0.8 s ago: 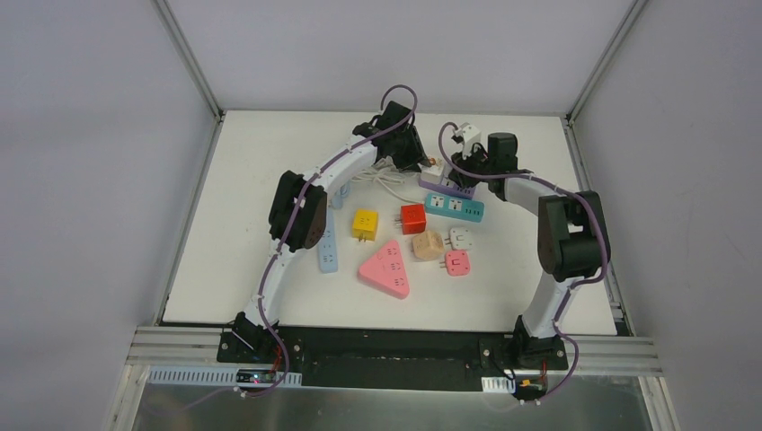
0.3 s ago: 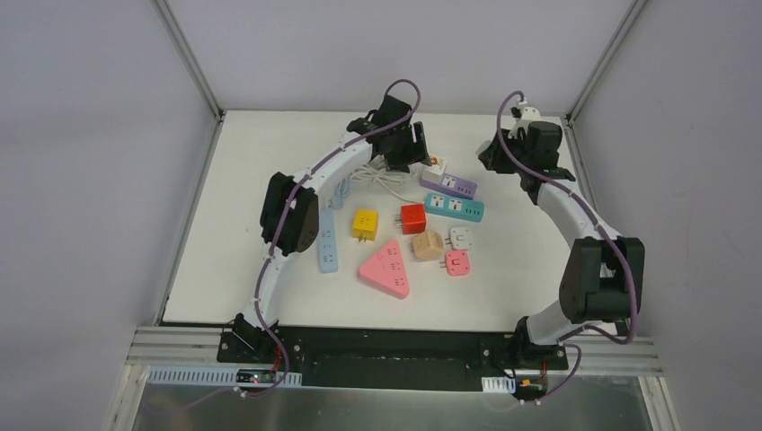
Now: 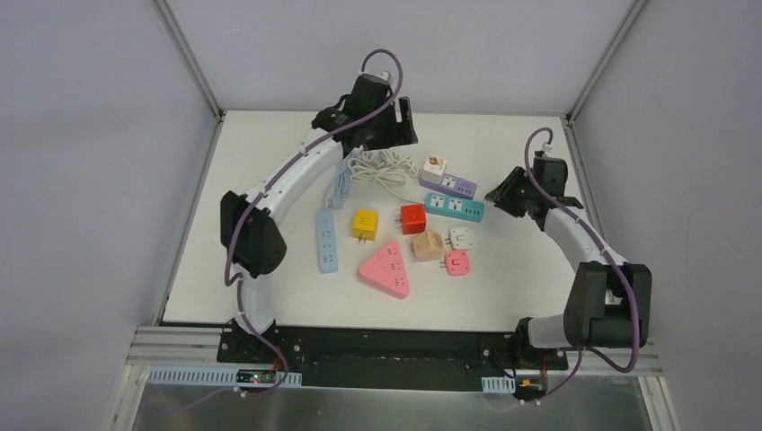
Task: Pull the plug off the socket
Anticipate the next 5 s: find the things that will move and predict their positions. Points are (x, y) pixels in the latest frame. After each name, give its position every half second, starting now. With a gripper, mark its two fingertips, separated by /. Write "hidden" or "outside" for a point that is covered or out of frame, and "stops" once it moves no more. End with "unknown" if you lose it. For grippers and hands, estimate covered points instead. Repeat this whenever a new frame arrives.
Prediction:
small white charger plug: (492, 199) (492, 244) stops
robot's left gripper: (392, 144)/(418, 140) (335, 139)/(371, 136) (342, 137)/(376, 137) (392, 149)/(420, 152) (419, 155)/(449, 159) (421, 162)/(448, 166) (425, 168)/(447, 170) (426, 168)/(444, 171) stops
robot's right gripper: (488, 196)/(495, 201) (487, 240)/(493, 248) (484, 232)/(500, 251) (478, 184)/(493, 199) (462, 190)/(473, 197) stops

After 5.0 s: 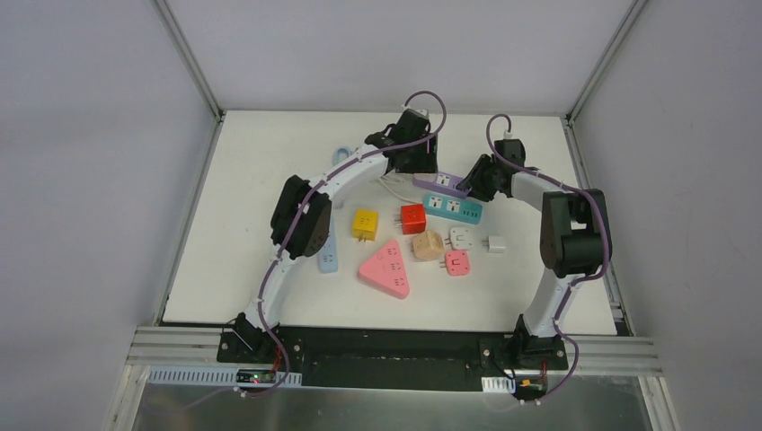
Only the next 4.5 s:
white cube adapter: hidden hidden hidden hidden (339, 199) (355, 193) stops
robot's left gripper: (421, 170)/(439, 169) (420, 170)/(438, 171) (432, 164)/(451, 167) (355, 158)/(374, 157) (335, 199)/(351, 192) (357, 201)/(372, 192) (346, 207)/(372, 194) (326, 191)/(357, 182) (266, 194)/(303, 189) (206, 236)/(247, 228)
robot's right gripper: (461, 188)/(469, 194) (460, 187)/(467, 193) (462, 186)/(469, 191) (463, 172)/(476, 181) (464, 175)/(479, 186) (476, 197)/(489, 209) (484, 206)/(499, 220) (501, 215)/(517, 230) (573, 205)/(591, 223) (625, 235)/(646, 260)

